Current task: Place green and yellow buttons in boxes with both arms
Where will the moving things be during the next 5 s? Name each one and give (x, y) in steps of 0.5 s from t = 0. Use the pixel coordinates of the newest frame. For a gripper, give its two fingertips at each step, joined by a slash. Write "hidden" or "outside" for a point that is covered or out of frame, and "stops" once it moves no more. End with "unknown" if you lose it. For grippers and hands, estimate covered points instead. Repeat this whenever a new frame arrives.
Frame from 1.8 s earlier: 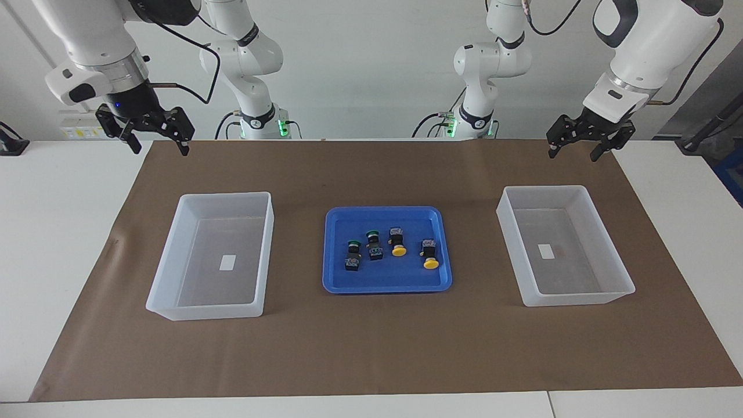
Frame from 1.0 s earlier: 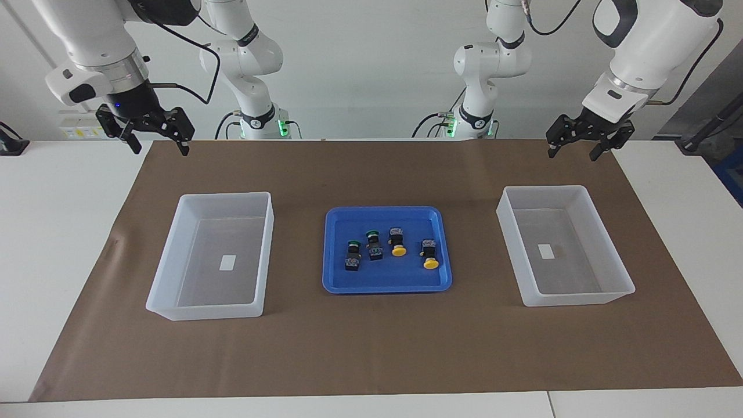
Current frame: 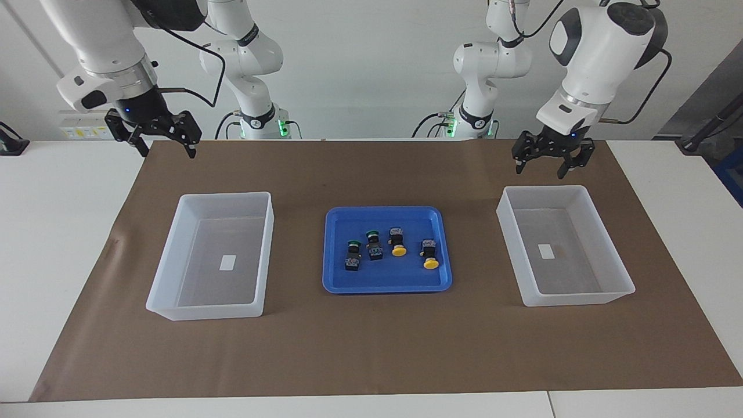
green button: (353, 255) (353, 255) (353, 255) (353, 255) (353, 255) (353, 255) (353, 255) (353, 255) (352, 255) (318, 241) (224, 249)
yellow button: (430, 254) (430, 254) (430, 254) (430, 254) (430, 254) (430, 254) (435, 252) (470, 250) (533, 257) (569, 262) (560, 277)
robot's left gripper: (519, 172)/(558, 177) (460, 198)/(496, 201) (440, 220)/(473, 222) (424, 237)/(453, 239) (417, 245)/(441, 245) (414, 249)/(437, 249) (420, 251)/(434, 251) (455, 240)/(469, 240) (517, 251)/(532, 250) (564, 253)/(580, 254) (548, 273)/(563, 274)
robot's right gripper: (148, 155)/(192, 156) (170, 170)/(213, 171) (201, 195)/(242, 195) (238, 223)/(277, 224) (286, 241)/(322, 240) (316, 247)/(351, 246) (336, 255)/(368, 254) (340, 258)/(364, 257) (345, 263)/(359, 262) (322, 248)/(339, 248) (211, 255)/(229, 253)

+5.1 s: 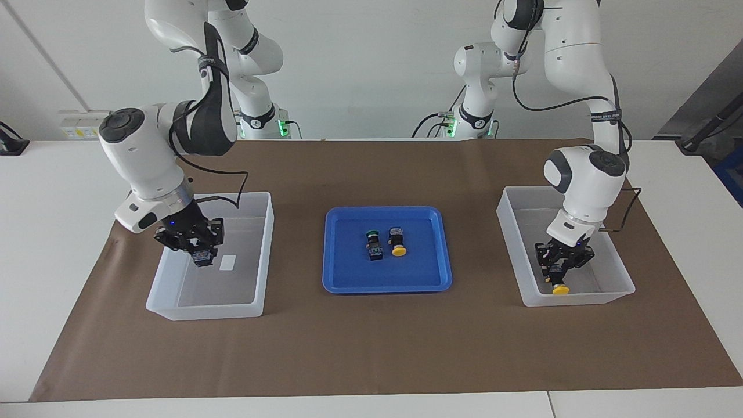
green button: (203, 252) (198, 261) (204, 269) stops
yellow button: (397, 242) (397, 242) (397, 242) (397, 242) (397, 242) (397, 242) (398, 242) (409, 243) (486, 244) (554, 245) (588, 253)
robot's left gripper: (547, 275)/(562, 276) (546, 279)/(572, 280) (551, 258)/(587, 260) (485, 236)/(519, 238) (418, 227)/(447, 228) (384, 238)/(411, 238) (388, 241)/(405, 241) (398, 241)/(412, 241) (472, 236)/(486, 234) (550, 242)/(566, 242) (584, 248)/(601, 248)
robot's right gripper: (198, 256)/(215, 254) (194, 266)/(211, 264) (198, 278)/(214, 276) (199, 282)/(216, 280) (185, 269)/(221, 264) (172, 232)/(212, 227) (205, 208)/(245, 205) (273, 217)/(310, 214) (338, 240)/(372, 237) (359, 248)/(390, 243) (357, 249)/(387, 244)

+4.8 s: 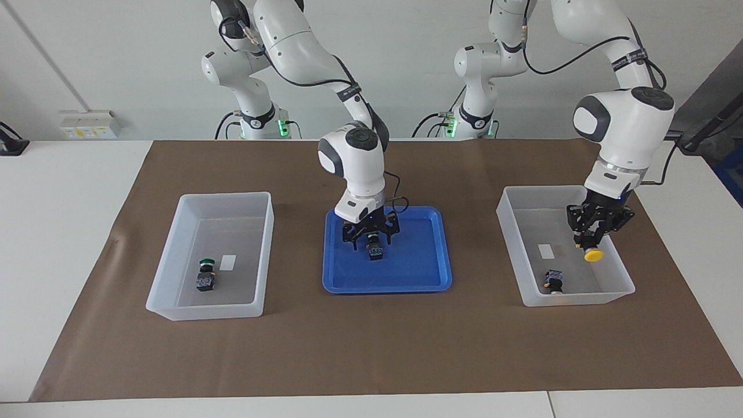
green button: (374, 245) (374, 245) (359, 243) (284, 241) (230, 244) (228, 249) (234, 252) stops
yellow button: (590, 246) (584, 263) (582, 275) (577, 280) stops
robot's left gripper: (581, 242)/(598, 243) (576, 260)/(592, 260) (574, 275)/(589, 275) (569, 276)/(600, 276) (570, 256)/(608, 258) (533, 206)/(570, 208) (539, 168)/(580, 171) (550, 169)/(592, 172) (552, 168)/(593, 170) (551, 150)/(590, 152) (553, 151)/(592, 152)
robot's right gripper: (357, 249)/(387, 244) (363, 252)/(384, 248) (362, 252)/(376, 250) (279, 238)/(296, 237) (210, 248)/(228, 247) (219, 253)/(235, 251) (217, 252)/(242, 250) (208, 246)/(244, 244) (183, 203)/(222, 205) (136, 164)/(175, 170) (135, 151)/(175, 156)

